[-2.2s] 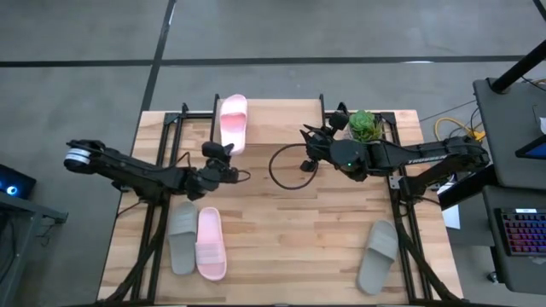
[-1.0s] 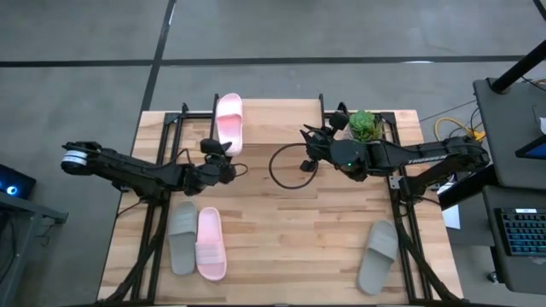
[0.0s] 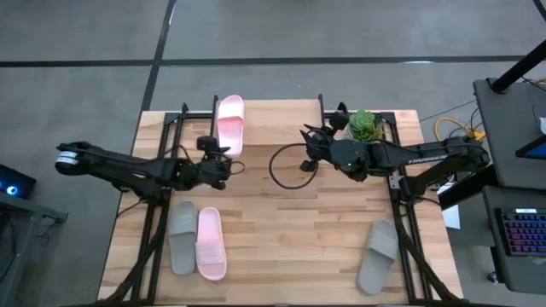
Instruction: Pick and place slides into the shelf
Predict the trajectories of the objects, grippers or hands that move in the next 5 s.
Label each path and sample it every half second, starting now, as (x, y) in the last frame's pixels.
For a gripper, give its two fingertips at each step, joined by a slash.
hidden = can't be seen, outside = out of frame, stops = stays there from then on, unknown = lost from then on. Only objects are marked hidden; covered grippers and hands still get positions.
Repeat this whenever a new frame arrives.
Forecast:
robot's left gripper: (229, 148)/(231, 157) (230, 151)/(232, 162) (228, 120)/(230, 130) (231, 111)/(231, 121) (229, 107)/(229, 117) (228, 109)/(228, 114) (224, 109)/(224, 109) (224, 105)/(224, 105) stops

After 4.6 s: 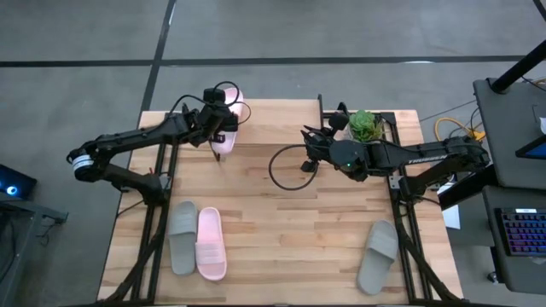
robot's left gripper: (224, 105)/(224, 108) (223, 102)/(224, 110) (223, 101)/(226, 114) (219, 128)/(222, 141) (214, 172)/(214, 183) (211, 184)/(211, 195) (202, 209)/(203, 220) (205, 233)/(205, 243) (205, 239)/(206, 251) (206, 246)/(205, 249) (204, 249)/(203, 255)

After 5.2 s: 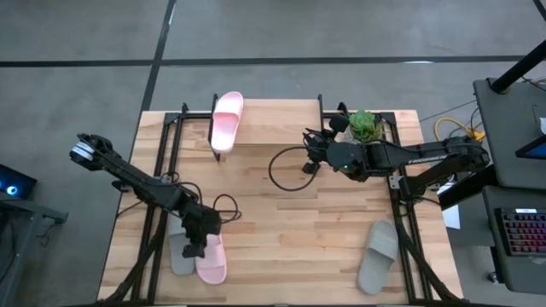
pink slide sandal: (210, 248) (211, 248) (212, 245) (223, 218) (230, 181) (233, 165) (238, 163) (244, 164) (250, 165) (260, 157) (270, 147)
robot's left gripper: (206, 249)/(204, 257) (207, 255)/(205, 263) (206, 259)/(206, 259) (223, 234)/(223, 234) (235, 195)/(235, 195) (242, 178)/(242, 178) (250, 176)/(250, 176) (259, 181)/(259, 181) (261, 180)/(261, 180) (260, 178)/(262, 184) (238, 162)/(244, 172)
robot's right gripper: (304, 132)/(305, 130) (304, 132)/(306, 130) (304, 133)/(305, 130) (301, 137)/(303, 134) (289, 163)/(289, 160) (283, 180)/(284, 165) (281, 180)/(283, 162) (281, 179)/(283, 163) (282, 170)/(282, 168) (288, 155)/(289, 154) (303, 141)/(303, 140)

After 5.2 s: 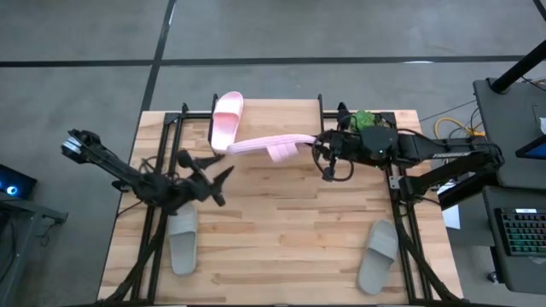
pink slide sandal: (274, 145) (273, 152) (270, 155) (270, 160) (270, 163) (267, 150) (264, 136) (263, 125) (273, 118) (286, 111) (296, 105)
robot's left gripper: (225, 155)/(232, 165) (215, 158)/(221, 170) (220, 157)/(228, 175) (228, 155)/(237, 173) (238, 165)/(240, 168) (230, 150)/(232, 153) (236, 143)/(238, 145) (234, 139)/(236, 141) (249, 135)/(251, 137) (256, 130)/(258, 132) (271, 129)/(274, 131)
robot's right gripper: (304, 141)/(304, 140) (302, 144)/(303, 142) (300, 146)/(300, 144) (299, 151)/(299, 149) (298, 154)/(298, 152) (297, 156)/(299, 146) (303, 138)/(307, 130) (303, 140)/(309, 128) (287, 141)/(294, 127) (292, 129)/(302, 116) (300, 117)/(312, 105)

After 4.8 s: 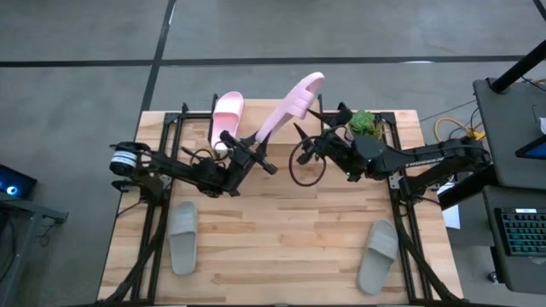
pink slide sandal: (292, 106) (300, 104) (302, 105) (305, 106) (309, 114) (295, 126) (284, 136) (283, 161) (284, 165) stops
robot's left gripper: (265, 128)/(268, 130) (276, 130)/(278, 132) (277, 133)/(280, 135) (275, 134)/(284, 143) (261, 145)/(268, 153) (258, 156)/(264, 162) (254, 155)/(257, 164) (244, 147)/(248, 159) (252, 146)/(255, 158) (261, 146)/(262, 157) (261, 151)/(261, 152)
robot's right gripper: (295, 123)/(306, 110) (307, 109)/(322, 99) (315, 103)/(317, 102) (322, 99)/(322, 99) (319, 102)/(319, 102) (300, 109)/(300, 109) (284, 119)/(284, 119) (277, 145)/(277, 145) (276, 150)/(276, 150) stops

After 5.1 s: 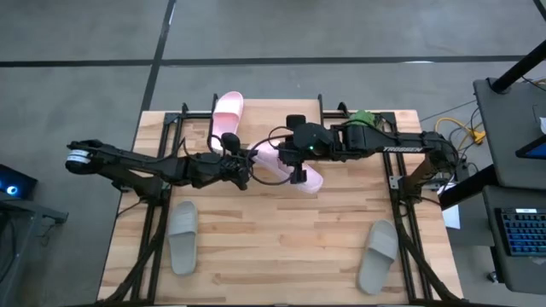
pink slide sandal: (286, 165) (278, 163) (271, 162) (266, 165) (268, 173) (271, 174) (269, 170) (265, 159) (275, 131) (271, 136) (272, 126)
robot's left gripper: (260, 150)/(260, 152) (244, 144)/(244, 145) (240, 146)/(240, 147) (245, 153)/(245, 154) (250, 156)/(251, 157) (254, 157)/(254, 158) (250, 148)/(253, 156) (242, 148)/(246, 160) (233, 141)/(238, 152) (244, 151)/(247, 162) (256, 151)/(259, 162)
robot's right gripper: (275, 150)/(275, 149) (291, 152)/(291, 141) (296, 179)/(294, 166) (297, 181)/(294, 167) (289, 188)/(286, 174) (281, 186)/(280, 182) (279, 177)/(278, 173) (272, 166)/(272, 163) (276, 150)/(276, 147) (274, 144)/(274, 142) (274, 138)/(274, 135)

